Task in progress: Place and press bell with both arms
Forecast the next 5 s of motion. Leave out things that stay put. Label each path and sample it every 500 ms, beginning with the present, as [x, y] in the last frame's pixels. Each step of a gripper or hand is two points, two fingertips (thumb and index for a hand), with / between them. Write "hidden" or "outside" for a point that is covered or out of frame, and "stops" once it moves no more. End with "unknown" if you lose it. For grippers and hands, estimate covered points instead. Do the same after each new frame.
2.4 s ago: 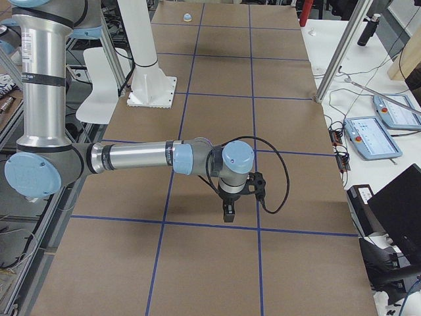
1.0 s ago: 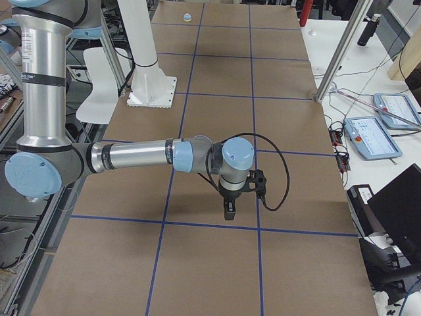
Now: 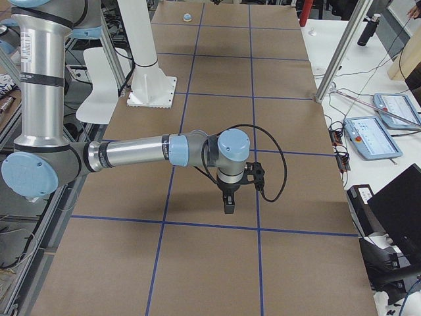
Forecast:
person's hand: [407, 14]/[409, 18] [400, 15]/[402, 21] [397, 16]/[400, 22] [395, 17]/[399, 23] [395, 17]/[399, 23] [395, 17]/[398, 23] [394, 17]/[397, 23] [395, 14]/[399, 20] [398, 12]/[402, 17] [400, 9]/[405, 13] outside
robot's left gripper: outside/[214, 5] [192, 5]/[203, 10] [183, 13]/[194, 14] [181, 17]/[191, 17] [181, 18]/[192, 18] [183, 17]/[193, 18] [183, 17]/[193, 17] [182, 18]/[192, 18] [182, 16]/[189, 17] [181, 3]/[188, 4] outside

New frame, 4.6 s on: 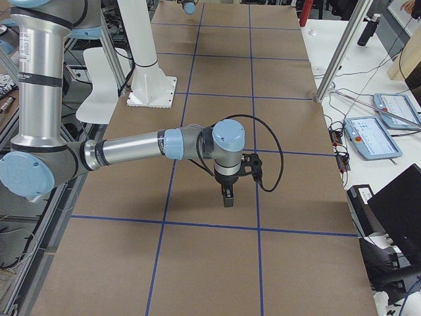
small blue and white bell: hidden hidden hidden hidden hidden [255, 43] [252, 64] [248, 81] [246, 88] [246, 92] [246, 96]
robot's left gripper: [181, 1]/[188, 2] outside [199, 0]/[206, 5] outside/[235, 4] [248, 13]/[254, 19] [255, 44]/[257, 50] [256, 67]/[255, 72] [252, 82]/[250, 87] [249, 90]/[247, 97] [250, 94]/[248, 101] [250, 95]/[248, 102]
robot's right gripper: [224, 181]/[227, 204] [225, 181]/[228, 204] [225, 182]/[228, 204] [225, 184]/[228, 206] [224, 185]/[227, 208] [223, 186]/[226, 209] [223, 188]/[225, 210] [223, 188]/[225, 211] [223, 189]/[224, 212] stops

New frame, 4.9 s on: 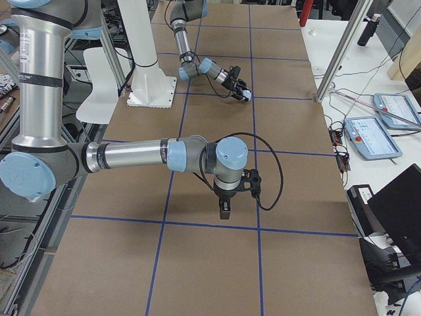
robot's left gripper: [250, 95]/[248, 102] [250, 95]/[248, 102] [249, 94]/[246, 103] [251, 89]/[248, 99] [269, 76]/[266, 85] [281, 60]/[278, 68] [279, 39]/[275, 46] [272, 26]/[268, 33] [266, 16]/[261, 22] stops
robot's right gripper: [222, 192]/[223, 215] [222, 192]/[223, 214] [222, 191]/[224, 214] [223, 191]/[224, 214] [227, 187]/[230, 210] [238, 173]/[243, 195] [256, 133]/[262, 151] [258, 92]/[257, 107] [253, 76]/[250, 87] [250, 76]/[249, 83] [246, 86]/[246, 86]

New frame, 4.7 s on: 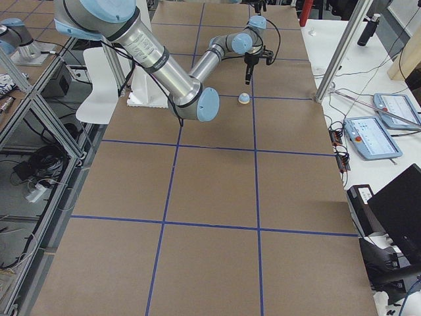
robot's left gripper: [264, 14]/[259, 20] [264, 14]/[259, 20] [264, 14]/[259, 20] [264, 14]/[259, 20] [264, 14]/[259, 20] [264, 14]/[259, 20] [264, 14]/[259, 20] [263, 14]/[258, 20] [261, 11]/[257, 16] [257, 2]/[252, 8] outside
robot's right gripper: [248, 80]/[247, 85] [246, 89]/[246, 89] [245, 91]/[245, 91] [244, 94]/[244, 94] [244, 95]/[244, 95] [244, 96]/[244, 96] [244, 94]/[244, 94] [250, 84]/[250, 84] [250, 90]/[249, 96] [245, 117]/[249, 130] [232, 164]/[240, 182]

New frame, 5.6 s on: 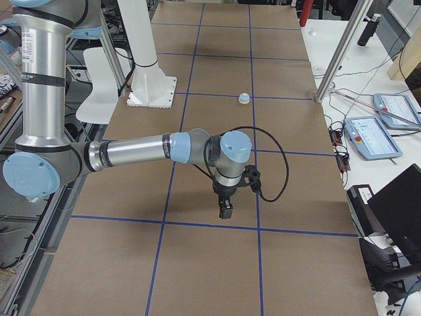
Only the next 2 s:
robot's right gripper: [217, 193]/[223, 216] [215, 208]/[219, 231] [215, 208]/[218, 232] [217, 203]/[222, 226] [220, 204]/[225, 227]

